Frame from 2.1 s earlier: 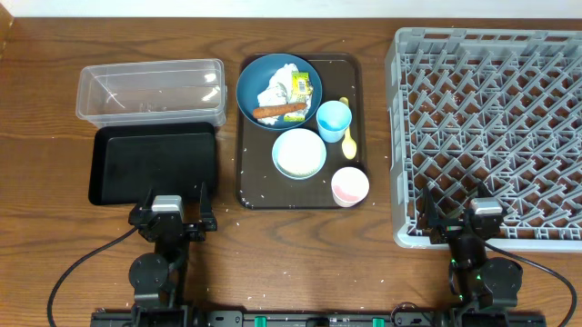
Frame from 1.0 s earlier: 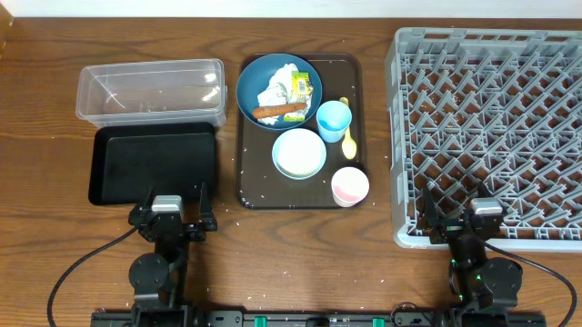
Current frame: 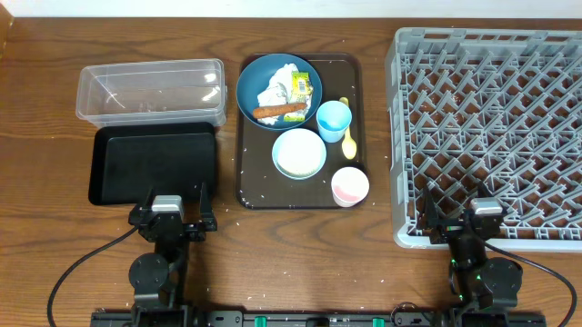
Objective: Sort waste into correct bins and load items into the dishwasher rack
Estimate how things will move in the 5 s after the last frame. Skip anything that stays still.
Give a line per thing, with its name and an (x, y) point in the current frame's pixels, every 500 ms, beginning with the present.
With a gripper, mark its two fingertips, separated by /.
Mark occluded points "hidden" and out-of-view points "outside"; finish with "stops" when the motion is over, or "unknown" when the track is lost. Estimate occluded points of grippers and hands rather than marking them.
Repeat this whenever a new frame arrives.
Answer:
crumpled white napkin: (277, 92) (277, 92) (277, 92) (277, 92) (277, 92) (277, 92) (277, 92) (278, 94) (278, 94) (227, 81) (171, 105)
yellow snack wrapper: (299, 95) (299, 95) (299, 95) (299, 95) (299, 95) (299, 95) (299, 96) (299, 96) (295, 92) (267, 61) hidden
orange carrot: (278, 110) (278, 110) (278, 110) (278, 110) (278, 110) (278, 110) (278, 110) (279, 111) (286, 115) (282, 96) (281, 81)
robot's left gripper: (154, 185)/(203, 185) (154, 185)/(203, 185) (166, 179)/(215, 185) (158, 149)/(211, 158) (200, 71)/(249, 83) (257, 27)/(299, 42) (269, 69)/(304, 82) (280, 85)/(292, 89) (284, 71)/(285, 72) (201, 49)/(202, 48) (144, 96)/(148, 89)
robot's right gripper: (426, 186)/(477, 183) (430, 184)/(481, 183) (438, 176)/(494, 172) (446, 166)/(507, 158) (423, 132)/(476, 117) (405, 144)/(450, 125) (405, 149)/(451, 133) stops

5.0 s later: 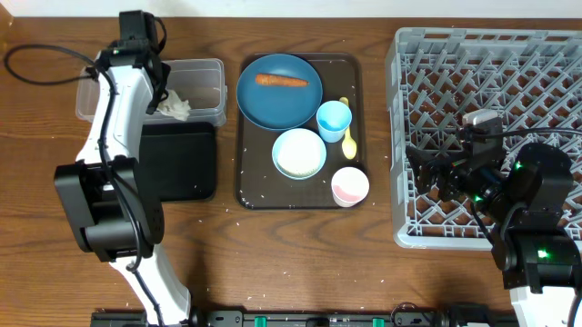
orange carrot: (281, 81) (280, 84) (280, 84) (280, 84) (280, 85) (280, 88) (278, 96) (279, 108) (280, 111) (282, 111) (281, 105)
robot's left gripper: (144, 96)/(148, 89) (147, 99)/(165, 68) (240, 48)/(281, 37) (263, 83)/(297, 71) (262, 88)/(291, 74) (268, 91)/(285, 82) (270, 108)/(284, 102) (267, 95)/(291, 89) (265, 88)/(291, 101) (268, 106)/(285, 124) (277, 107)/(280, 110)

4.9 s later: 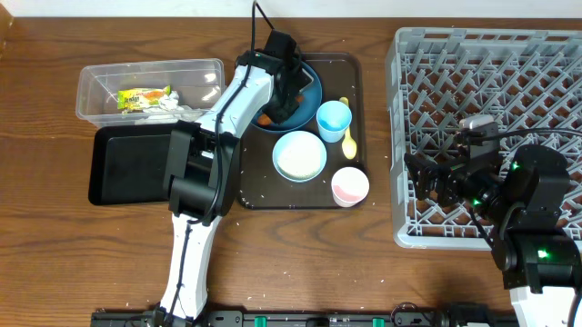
orange carrot: (281, 108) (281, 94) (160, 96) (156, 157) (168, 176) (166, 178) hidden (166, 178) stops
pink cup: (349, 186) (349, 186) (349, 186) (349, 186) (349, 186) (349, 186) (349, 186) (349, 186) (349, 186) (337, 166) (315, 127)
robot's left gripper: (276, 107)/(281, 113) (275, 89)/(280, 91) (152, 97)/(159, 94) (156, 162)/(157, 157) (165, 181)/(168, 168) (161, 145)/(176, 125) (301, 145)/(325, 146) (322, 174)/(346, 178) (324, 183)/(336, 185) (328, 174)/(329, 174) (292, 116)/(293, 115)
robot's right gripper: (406, 155)/(451, 141) (406, 153)/(452, 139) (407, 151)/(453, 136) (407, 151)/(453, 135) (407, 151)/(453, 136) (407, 151)/(453, 135) (407, 151)/(453, 135) (407, 151)/(453, 136) (407, 152)/(452, 138) (407, 150)/(452, 137) (392, 122)/(427, 106)

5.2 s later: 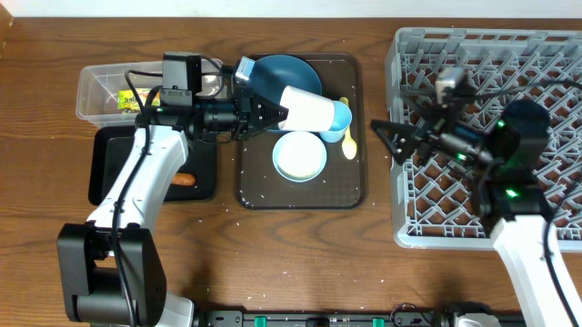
pink cup: (306, 110) (307, 116) (328, 126) (326, 124) (375, 105) (424, 91) (463, 101) (450, 154) (442, 170) (436, 183) (432, 182)
robot's left gripper: (290, 113)/(290, 113) (294, 119)/(294, 118) (313, 129)/(314, 129) (313, 128)/(313, 127) (303, 122)/(305, 119) (273, 122)/(280, 119) (270, 126)/(278, 125) (261, 137)/(269, 135) stops
robot's right gripper: (369, 123)/(392, 94) (327, 142)/(338, 105) (311, 140)/(322, 107) (313, 133)/(320, 113) (341, 112)/(351, 95) (417, 94)/(430, 93) (466, 86)/(492, 91) (432, 159)/(457, 162) (425, 173)/(450, 175) (418, 179)/(448, 182) (418, 173)/(450, 176)

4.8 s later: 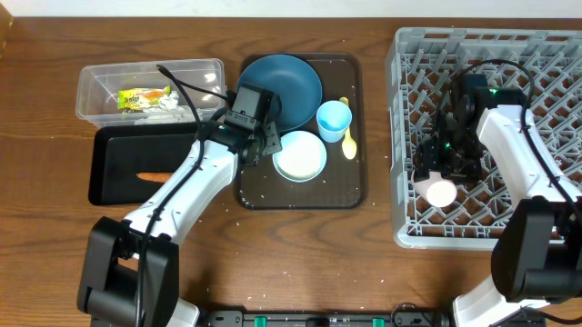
pink cup: (434, 187) (429, 174) stops
light blue cup: (333, 121) (333, 121) (333, 121) (333, 121) (327, 109) (318, 90) (309, 71) (338, 73) (376, 80) (421, 97) (493, 158)
robot's left gripper: (258, 138)/(267, 137) (258, 139)/(267, 137) (268, 134)/(280, 134) (308, 94)/(328, 97) (318, 115)/(320, 115) (315, 98)/(316, 98) (290, 67)/(290, 67) (306, 74)/(306, 74) (307, 76)/(308, 74) (285, 87)/(292, 85) (285, 104)/(294, 104)
robot's right gripper: (417, 179)/(448, 182) (420, 159)/(459, 163) (428, 130)/(468, 134) (434, 110)/(477, 113) (434, 108)/(477, 111) (415, 96)/(454, 97) (341, 85)/(359, 58) (312, 89)/(320, 61) (318, 89)/(327, 68) (436, 109)/(464, 107) (478, 155)/(509, 163)

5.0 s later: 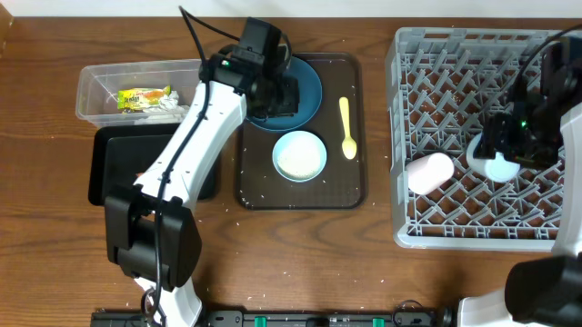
light blue cup: (493, 158) (492, 180) (486, 183) (480, 188) stops
robot's left gripper: (285, 104)/(294, 104) (284, 106)/(293, 106) (284, 106)/(293, 107) (284, 107)/(293, 107) (283, 109)/(292, 109) (277, 122)/(286, 123) (312, 156)/(326, 162) (310, 163)/(327, 170) (268, 151)/(287, 152) (260, 149)/(278, 148) (313, 160)/(331, 166)
robot's right gripper: (478, 155)/(509, 163) (479, 175)/(507, 184) (471, 175)/(504, 188) (466, 165)/(507, 182) (469, 145)/(514, 164) (464, 87)/(505, 102) (423, 90)/(468, 93) (428, 89)/(474, 94) stops

